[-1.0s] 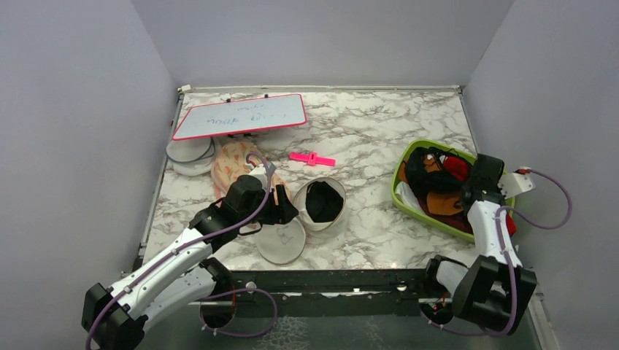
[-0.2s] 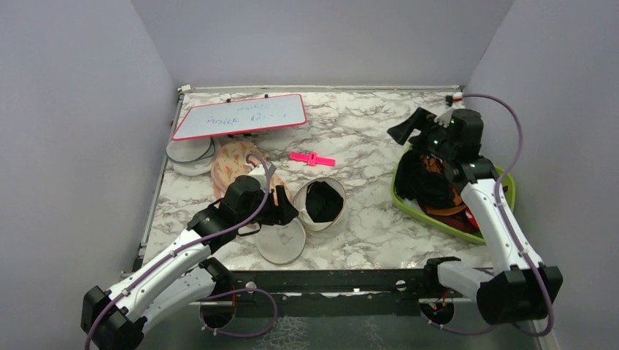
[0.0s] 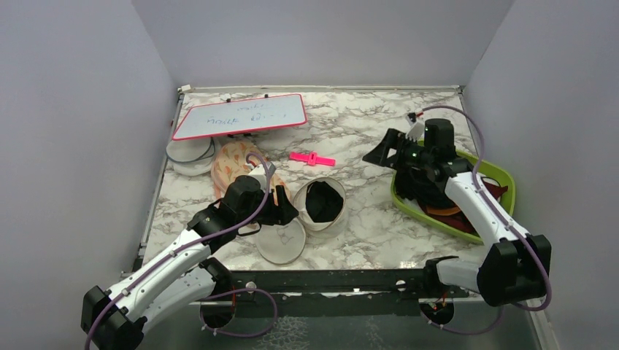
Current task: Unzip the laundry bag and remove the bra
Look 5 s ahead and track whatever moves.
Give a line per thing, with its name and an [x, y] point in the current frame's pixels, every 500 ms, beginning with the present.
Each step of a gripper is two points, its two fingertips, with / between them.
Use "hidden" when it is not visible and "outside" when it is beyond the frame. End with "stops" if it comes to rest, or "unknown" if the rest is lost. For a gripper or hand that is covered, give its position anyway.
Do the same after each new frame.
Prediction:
white mesh laundry bag: [302, 219] [302, 219] [302, 219] [302, 219] [302, 219] [302, 222] [302, 222] [304, 224] [305, 224] [308, 218] [315, 209]
black bra: [324, 201] [324, 201] [324, 201] [324, 201] [324, 201] [322, 202] [321, 201] [318, 198] [317, 197] [322, 183] [375, 130]
robot's left gripper: [284, 210]/[297, 212] [284, 211]/[297, 213] [283, 212]/[298, 214] [287, 209]/[301, 210] [293, 204]/[302, 204] [300, 207]/[304, 207] [301, 208]/[303, 208] [301, 209]/[303, 209] [303, 208]/[304, 207] [308, 206]/[309, 206] [318, 193]/[320, 193]
robot's right gripper: [365, 157]/[382, 162] [399, 175]/[417, 187] [386, 147]/[408, 147] [302, 219]/[315, 208] [311, 204]/[326, 201] [307, 195]/[326, 193] [308, 188]/[323, 187] [307, 191]/[317, 191] [308, 193]/[309, 193] [313, 166]/[314, 165] [370, 116]/[371, 116]

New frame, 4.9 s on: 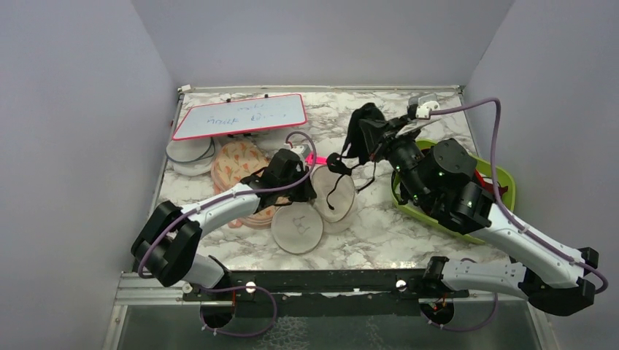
white mesh laundry bag: [314, 210] [316, 207] [315, 208] [315, 208] [315, 208] [316, 206] [320, 199] [327, 193] [332, 189] [329, 186] [328, 184]
black bra: [361, 138] [432, 99] [481, 114] [496, 174] [467, 190] [447, 189] stops
robot's left gripper: [315, 195]/[317, 195] [319, 191]/[321, 192] [298, 181]/[322, 187] [271, 209]/[297, 210] [265, 223]/[289, 218] [267, 236]/[282, 231] [283, 225]/[285, 225] [309, 169]/[310, 168] [345, 172]/[346, 172] [340, 175]/[363, 181] [259, 123]/[293, 124]
robot's right gripper: [360, 119]/[362, 119] [435, 77]/[437, 77] [486, 90]/[488, 90] [498, 157]/[499, 158] [462, 172]/[476, 189] [443, 124]/[471, 136] [387, 140]/[409, 135] [376, 150]/[394, 139] [425, 121]/[457, 116] [423, 125]/[456, 115] [404, 135]/[436, 120]

